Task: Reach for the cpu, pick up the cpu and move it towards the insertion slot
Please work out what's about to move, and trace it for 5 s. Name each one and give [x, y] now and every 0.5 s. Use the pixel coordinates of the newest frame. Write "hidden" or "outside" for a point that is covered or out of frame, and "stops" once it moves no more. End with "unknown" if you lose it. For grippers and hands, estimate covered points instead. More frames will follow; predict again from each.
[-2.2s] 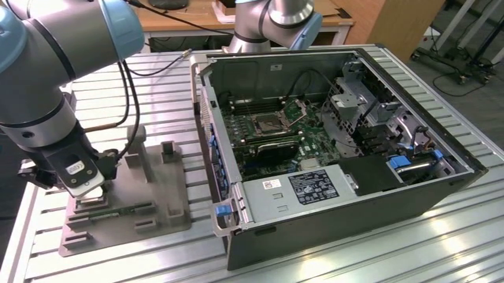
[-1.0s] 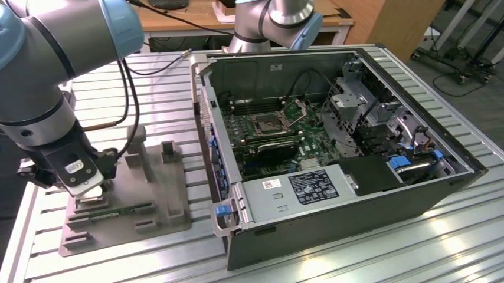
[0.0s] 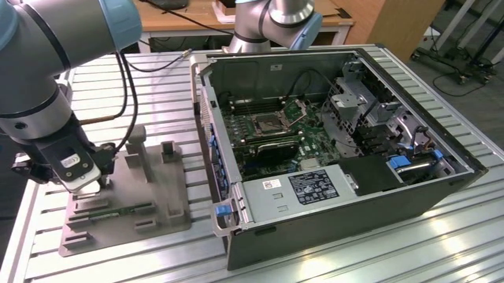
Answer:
silver square CPU: [87, 186] [86, 184] [86, 183] [85, 182] [84, 181] [84, 180] [83, 179] [83, 178] stops

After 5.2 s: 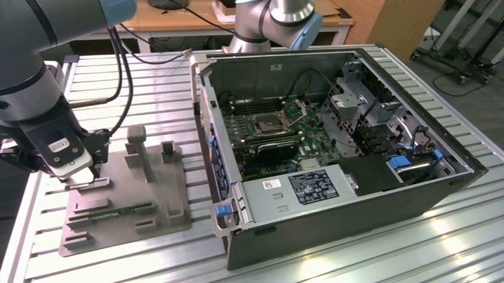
silver square CPU: [80, 175] [80, 174] [79, 173] [79, 172] [78, 171] [78, 171] [77, 170] [76, 169] stops

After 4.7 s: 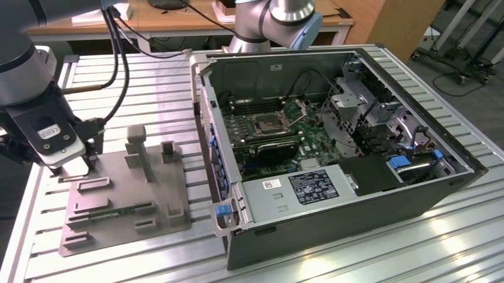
silver square CPU: [75, 167] [74, 166] [74, 165] [73, 164] [72, 164] [71, 163] [71, 161] stops

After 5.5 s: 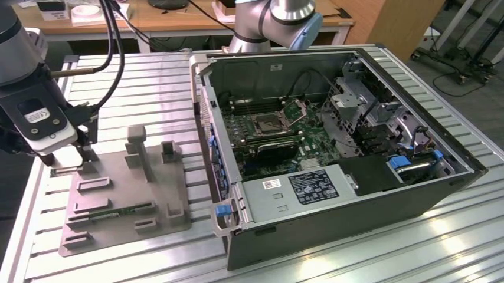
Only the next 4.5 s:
silver square CPU: [68, 157] [68, 156] [66, 155] [65, 154] [64, 152] [64, 151] [63, 150] stops

